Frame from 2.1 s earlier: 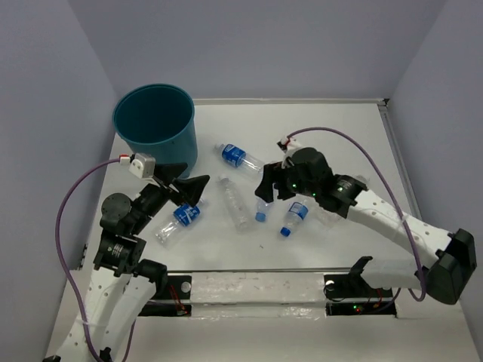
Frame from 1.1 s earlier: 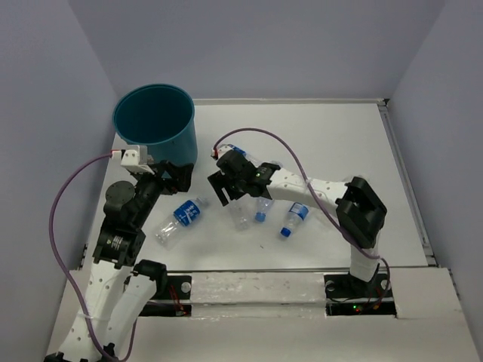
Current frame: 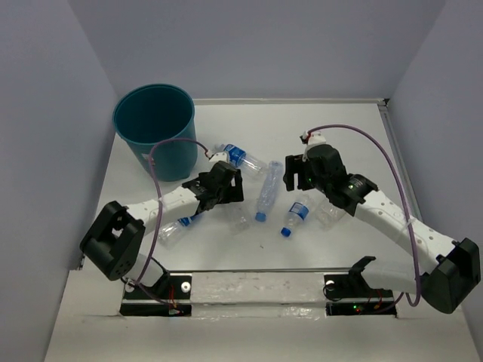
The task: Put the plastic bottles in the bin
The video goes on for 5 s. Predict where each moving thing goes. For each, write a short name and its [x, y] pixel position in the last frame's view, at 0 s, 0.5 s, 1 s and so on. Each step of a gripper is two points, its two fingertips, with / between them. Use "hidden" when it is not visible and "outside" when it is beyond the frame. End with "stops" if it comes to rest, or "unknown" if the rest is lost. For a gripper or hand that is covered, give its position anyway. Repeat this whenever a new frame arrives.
clear unlabeled bottle with white cap: [234, 203] [233, 191] [235, 171] [174, 103] [156, 101] [155, 119] hidden hidden hidden hidden hidden
crumpled unlabeled bottle with blue cap: [269, 190] [269, 190] [269, 190] [272, 190] [270, 162] [258, 115] [197, 86] [172, 88] [171, 138] stops
robot's left gripper: [217, 195]/[240, 194] [225, 192]/[243, 191] [227, 169]/[244, 169] [150, 84]/[171, 74] [125, 87]/[144, 76] [116, 92]/[144, 76] [129, 137]/[156, 128] [167, 171]/[189, 166] [200, 173]/[219, 168] [227, 156]/[249, 147] [226, 151]/[245, 139]
robot's right gripper: [285, 177]/[305, 172] [276, 178]/[295, 177] [270, 167]/[287, 168] [278, 170]/[283, 171] [285, 151]/[290, 152] [265, 83]/[271, 82] [205, 47]/[210, 46] [175, 63]/[180, 62] [180, 76]/[202, 66] [288, 135]/[311, 130] [292, 178]/[314, 172]

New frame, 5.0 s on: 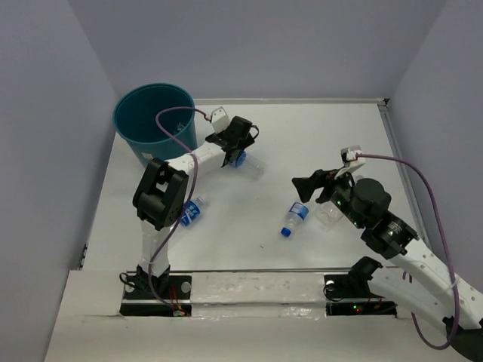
blue-label bottle with white cap: [243, 161] [243, 163] [238, 151] [192, 85] [141, 102] [153, 131] stops
small blue-label bottle with blue cap: [297, 216] [297, 216] [297, 216] [297, 216] [297, 216] [294, 212] [246, 159] [199, 105] [172, 114] [164, 130] [163, 133]
robot's left gripper: [226, 151]/[245, 139] [224, 158]/[241, 150] [236, 147]/[251, 141] [149, 55]/[169, 43] [119, 90]/[136, 77] [119, 98]/[142, 82] [109, 107]/[138, 102] [91, 155]/[120, 155] [115, 176]/[140, 173] [112, 177]/[137, 172] [110, 178]/[134, 169]
robot's right gripper: [292, 178]/[314, 172] [287, 188]/[308, 182] [292, 196]/[313, 196] [293, 203]/[317, 208] [291, 207]/[316, 212] [288, 208]/[306, 211] [262, 167]/[278, 168] [190, 99]/[204, 97] [150, 80]/[165, 77] [142, 98]/[167, 90] [184, 160]/[195, 130]

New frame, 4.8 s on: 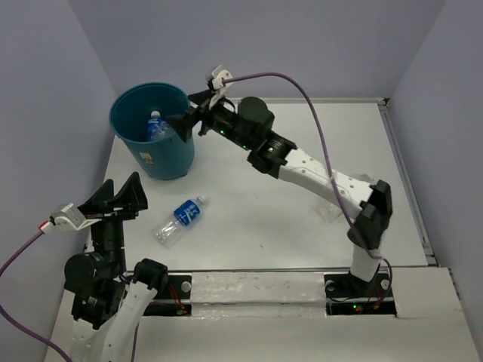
blue-label bottle with white cap: [180, 221] [180, 221] [180, 221] [177, 223] [179, 224] [186, 200] [170, 123] [147, 92] [159, 101] [167, 109] [169, 110]
robot's left gripper: [110, 178]/[135, 171] [110, 176]/[135, 166] [115, 173]/[141, 163] [117, 172]/[143, 163] [117, 172]/[143, 163] [104, 180]/[128, 167] [97, 184]/[120, 170] [101, 182]/[124, 169] [102, 181]/[126, 169] [112, 174]/[137, 164] [220, 162]/[241, 166]
robot's right gripper: [164, 119]/[185, 98] [192, 204]/[197, 178] [187, 224]/[186, 198] [185, 228]/[181, 203] [193, 240]/[191, 223] [199, 222]/[201, 202] [183, 149]/[192, 129] [152, 113]/[164, 96] [154, 110]/[170, 88] [163, 110]/[182, 87] [307, 98]/[340, 89]

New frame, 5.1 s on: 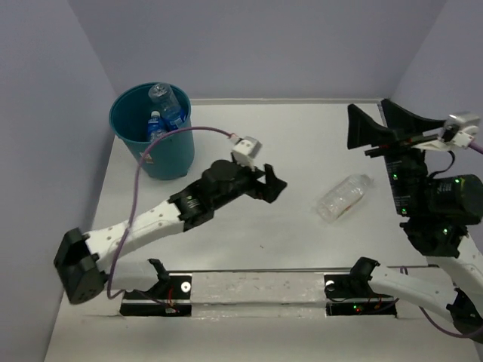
large clear bottle with white cap: [344, 198] [344, 198] [344, 198] [314, 160] [234, 78] [133, 85] [120, 91] [138, 106] stops
robot's left gripper: [264, 171]/[285, 181] [333, 181]/[351, 199] [341, 183]/[356, 201] [334, 182]/[348, 198] [230, 80]/[259, 86] [121, 90]/[146, 79] [105, 97]/[126, 84] [111, 103]/[136, 89] [91, 93]/[119, 75] [107, 118]/[135, 120] [170, 160]/[191, 176]
robot's right gripper: [345, 102]/[377, 96] [351, 126]/[383, 121] [346, 130]/[378, 124] [334, 132]/[365, 124] [359, 137]/[386, 126] [273, 167]/[294, 151] [277, 175]/[296, 157] [275, 174]/[294, 156] [270, 175]/[291, 156] [293, 167]/[314, 146] [313, 175]/[336, 154]

